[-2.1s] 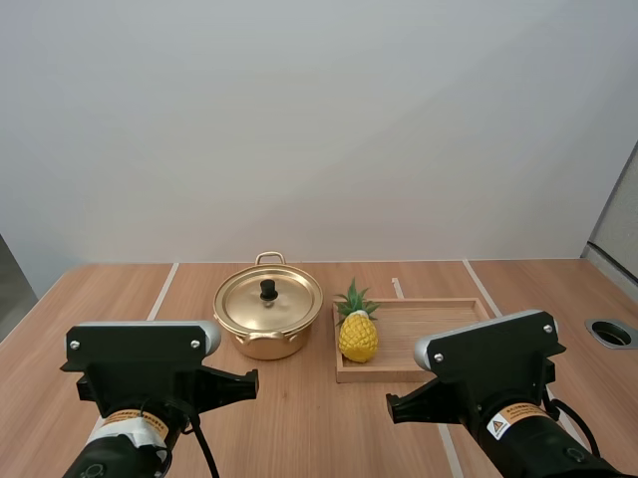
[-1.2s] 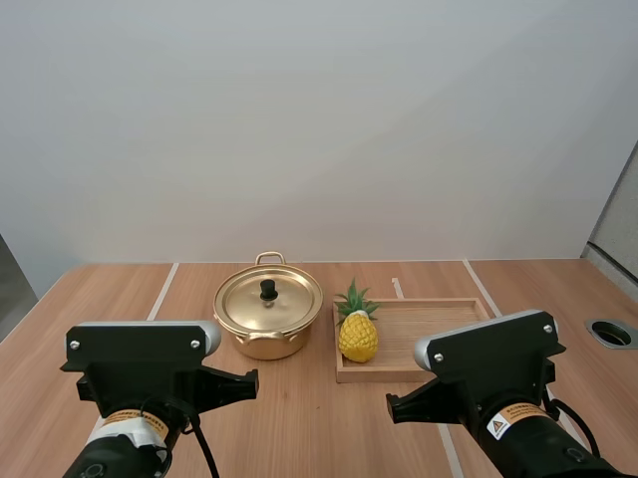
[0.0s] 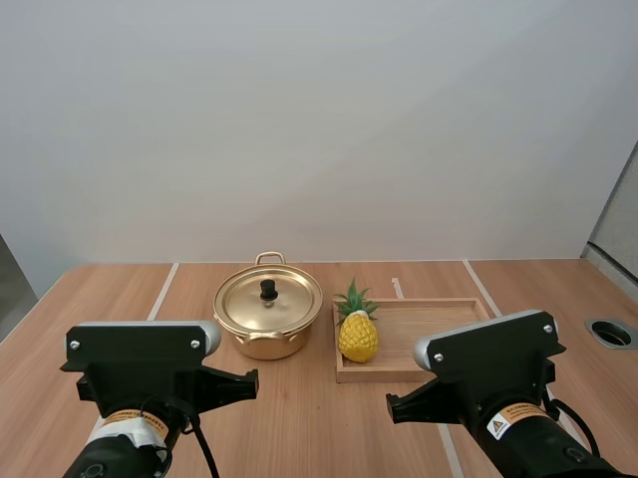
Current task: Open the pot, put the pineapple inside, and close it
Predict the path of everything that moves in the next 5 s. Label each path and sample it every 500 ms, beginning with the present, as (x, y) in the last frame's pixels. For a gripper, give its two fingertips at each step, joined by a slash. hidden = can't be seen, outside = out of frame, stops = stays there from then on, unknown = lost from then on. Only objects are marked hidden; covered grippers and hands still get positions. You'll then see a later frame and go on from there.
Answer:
left gripper: (176, 333)/(187, 333) (176, 333)/(187, 333) (176, 333)/(187, 333) (176, 333)/(187, 333) (176, 333)/(187, 333) (176, 333)/(187, 333) (176, 333)/(187, 333) (176, 333)/(187, 333) (182, 255)/(193, 256) (138, 140)/(153, 143) outside
right gripper: (439, 348)/(449, 346) (439, 348)/(449, 346) (439, 348)/(449, 346) (439, 348)/(449, 346) (439, 348)/(449, 346) (438, 347)/(448, 345) (436, 346)/(446, 344) (436, 346)/(446, 344) (436, 283)/(446, 282) (496, 153)/(510, 152) outside

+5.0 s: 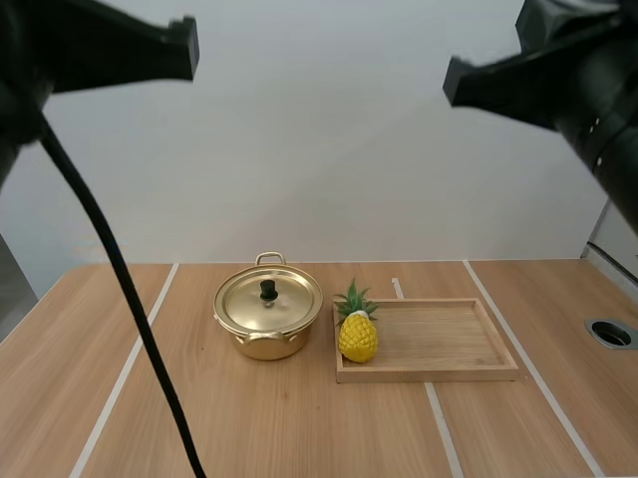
left gripper: outside outside outside (167, 80)/(181, 82) (181, 106)/(198, 110) (197, 138)/(219, 144) (211, 172)/(243, 181) (224, 210)/(264, 222) (238, 257)/(277, 270) (248, 283)/(282, 293) (256, 290)/(284, 296)
right gripper: outside outside outside (465, 62)/(478, 60) (464, 67)/(478, 65) (463, 74)/(477, 72) (463, 78)/(477, 76) (460, 84)/(474, 82) (454, 97)/(468, 95) (451, 105)/(465, 103) (449, 109)/(463, 107)

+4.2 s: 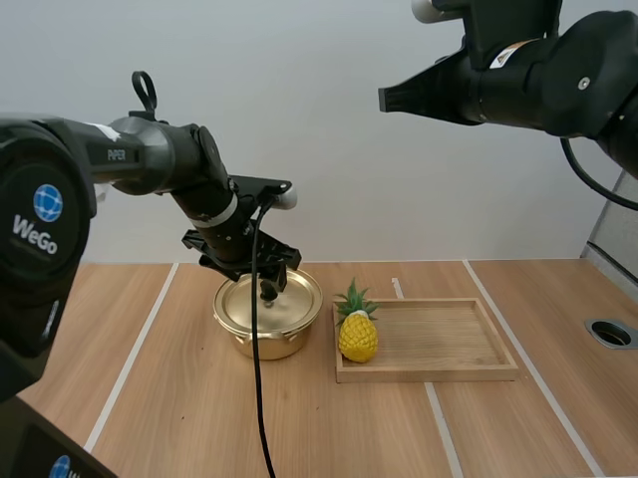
gold pot lid with black knob: (268, 298) (269, 298) (269, 299) (270, 300) (273, 300) (266, 257) (257, 204) (248, 151) (212, 84) (168, 14) hidden
left gripper: (243, 279)/(281, 291) (251, 286)/(283, 294) (259, 293)/(284, 297) (267, 300)/(286, 300) (271, 300)/(289, 301) (262, 256)/(280, 258) (248, 202)/(268, 204) (235, 147)/(256, 150) outside outside outside
right gripper: (452, 103)/(466, 101) (450, 107)/(464, 105) (449, 111)/(463, 109) (448, 115)/(462, 113) (448, 115)/(462, 113) (447, 116)/(461, 114) (447, 119)/(461, 117) (447, 121)/(461, 119) (443, 128)/(458, 126) (439, 136)/(454, 134) (435, 141)/(450, 139)

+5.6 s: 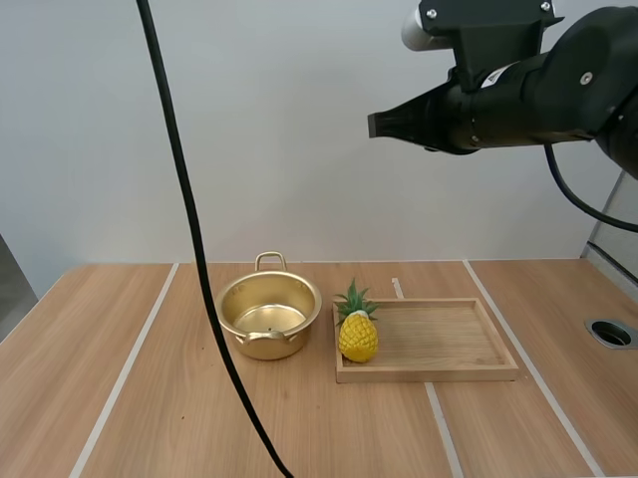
right gripper: (431, 148)/(448, 146) (411, 177)/(429, 169) (392, 205)/(410, 193) (367, 250)/(404, 239) (351, 287)/(401, 279) (349, 306)/(397, 298) (347, 325)/(394, 318) (343, 329)/(389, 322) (339, 332)/(385, 325) (340, 349)/(385, 343) (342, 351)/(386, 344)

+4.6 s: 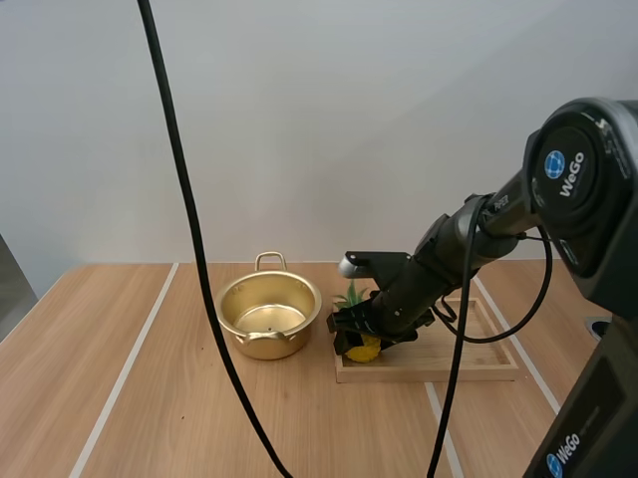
toy pineapple: (360, 328) (362, 327) (364, 326) (390, 210) (407, 148) (399, 125) (355, 162) (306, 201) (261, 246) (262, 265) (263, 283)
right gripper: (340, 353)/(385, 347) (342, 350)/(386, 343) (344, 348)/(388, 340) (376, 247)/(412, 238) (386, 201)/(428, 191) (380, 186)/(421, 172) (349, 217)/(381, 197) (313, 253)/(333, 226) (262, 294)/(287, 268) (260, 304)/(285, 283) (260, 318)/(286, 297)

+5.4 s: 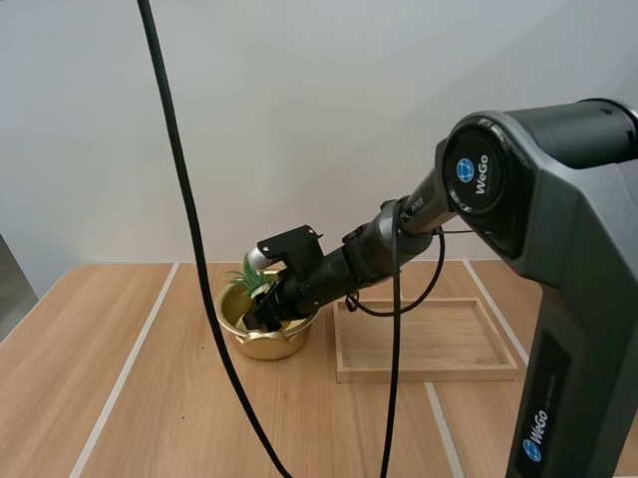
gold pot lid with black knob: hidden hidden hidden hidden hidden hidden hidden hidden (166, 0) (202, 32) (235, 123)
toy pineapple: (264, 297) (264, 302) (264, 308) (267, 313) stops
left gripper: outside outside outside outside outside outside outside outside outside (186, 30)/(209, 33) (219, 121)/(241, 125)
right gripper: (259, 329)/(286, 309) (255, 329)/(288, 308) (251, 330)/(290, 308) (257, 297)/(278, 267) (281, 247)/(293, 215) (358, 186)/(386, 165) (440, 115)/(481, 106) (477, 108)/(524, 103) (480, 146)/(533, 142) (484, 161)/(539, 157) (484, 161)/(539, 157)

